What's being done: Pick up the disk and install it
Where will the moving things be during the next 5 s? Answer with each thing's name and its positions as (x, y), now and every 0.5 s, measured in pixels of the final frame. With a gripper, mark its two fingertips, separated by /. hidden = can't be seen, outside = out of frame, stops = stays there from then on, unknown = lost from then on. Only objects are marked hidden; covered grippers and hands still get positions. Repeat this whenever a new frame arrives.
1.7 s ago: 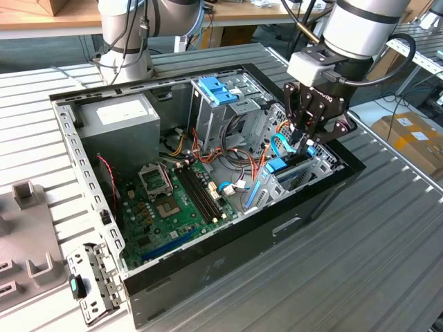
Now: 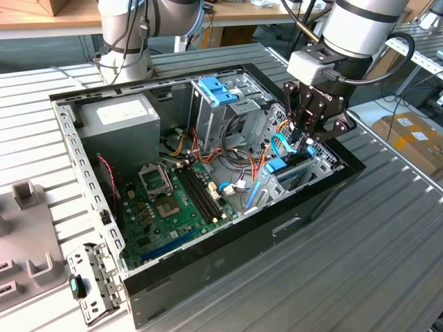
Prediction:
black SATA power connector: (299, 149) (299, 149) (299, 148) (298, 147) (298, 146) (297, 145) (298, 143) (299, 141) stops
gripper: (295, 141)/(303, 148) (295, 141)/(303, 148) (295, 140)/(302, 147) (294, 140)/(302, 146) (294, 139)/(302, 146) (294, 137)/(301, 144) (294, 136)/(302, 142) (296, 133)/(303, 140) stops

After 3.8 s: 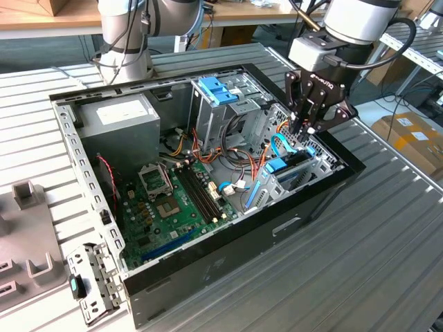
black SATA power connector: (300, 139) (300, 139) (301, 139) (302, 138) (302, 136) (304, 136) (305, 135) (306, 134) (308, 133) stops
gripper: (296, 132)/(304, 138) (296, 131)/(304, 138) (297, 131)/(305, 138) (298, 130)/(306, 137) (299, 130)/(307, 136) (300, 129)/(308, 135) (301, 128)/(309, 135) (303, 128)/(311, 134) (305, 127)/(313, 133) (307, 125)/(316, 131) (309, 123)/(317, 129)

